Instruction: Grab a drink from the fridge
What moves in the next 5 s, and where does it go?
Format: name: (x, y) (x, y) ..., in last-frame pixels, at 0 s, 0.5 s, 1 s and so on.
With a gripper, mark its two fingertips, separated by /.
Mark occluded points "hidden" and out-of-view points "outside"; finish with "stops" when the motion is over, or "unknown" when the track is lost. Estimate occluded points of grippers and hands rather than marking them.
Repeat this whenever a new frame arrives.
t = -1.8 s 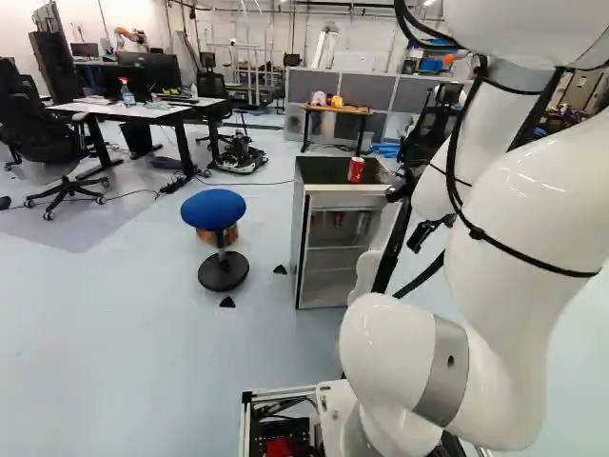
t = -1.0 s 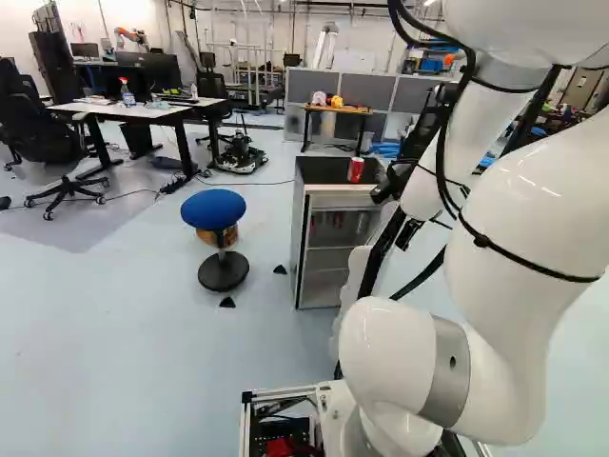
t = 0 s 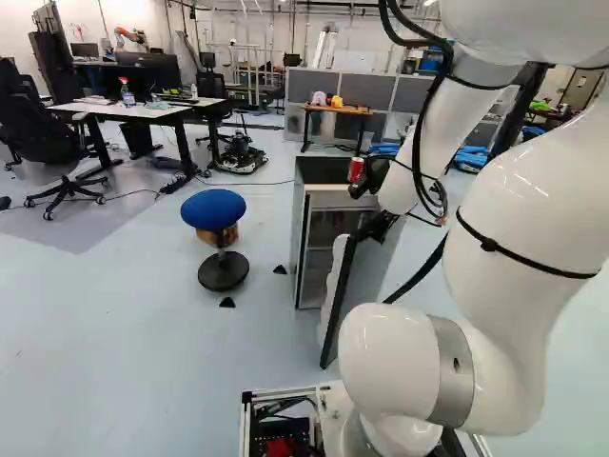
black mini fridge door: (364, 275) (359, 272) (355, 268) (354, 267) (352, 264) (350, 262) (349, 259) (348, 256) stops
robot's right gripper: (382, 233)/(405, 206) (371, 230)/(396, 205) (363, 229)/(393, 209) (355, 228)/(389, 214) (348, 226)/(384, 218) (344, 222)/(379, 214) (341, 218)/(375, 209) (338, 213)/(371, 206) (335, 210)/(368, 205) stops

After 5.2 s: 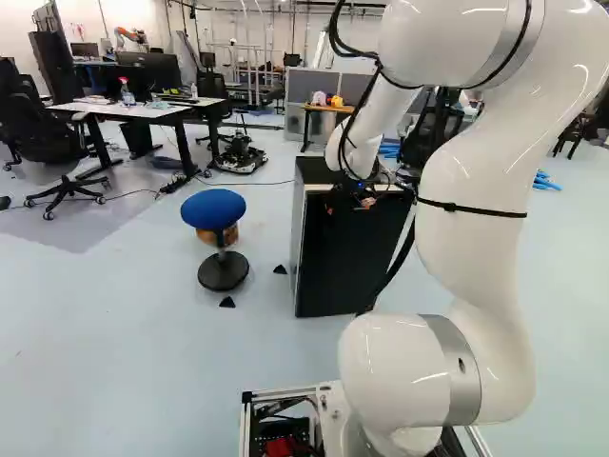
robot's right gripper: (333, 206)/(366, 201) (331, 203)/(364, 198) (333, 207)/(367, 202) (334, 210)/(369, 206) (333, 207)/(368, 203) (333, 200)/(369, 197) (330, 186)/(366, 185) (330, 175)/(366, 176) (333, 167)/(368, 168) (335, 161)/(369, 162) (335, 160)/(369, 162)

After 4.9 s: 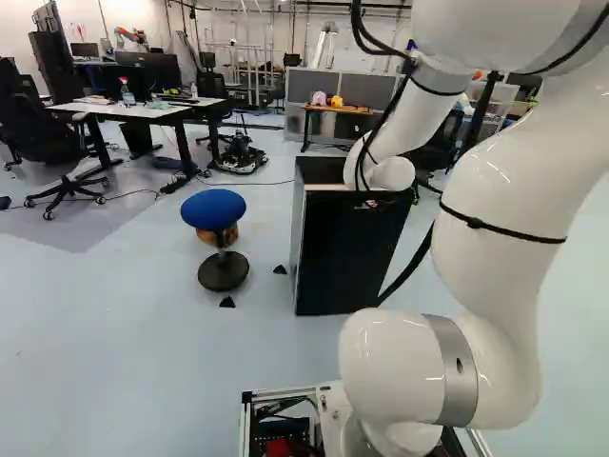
robot's right gripper: (335, 160)/(369, 162) (336, 160)/(368, 161) (337, 160)/(368, 162) (340, 159)/(371, 161) (341, 161)/(372, 164) (345, 161)/(367, 163) (350, 159)/(362, 160) (351, 152)/(363, 153) (350, 152)/(362, 153) (345, 154)/(358, 155) (339, 160)/(352, 160)

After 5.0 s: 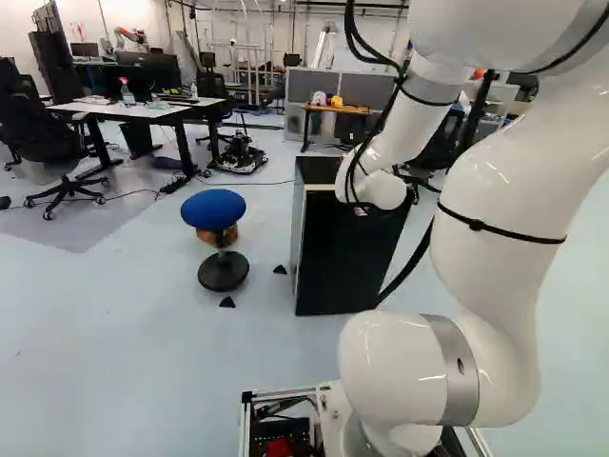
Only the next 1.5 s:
robot's right gripper: (339, 160)/(352, 160) (332, 172)/(346, 173) (328, 186)/(343, 186) (326, 197)/(342, 196)

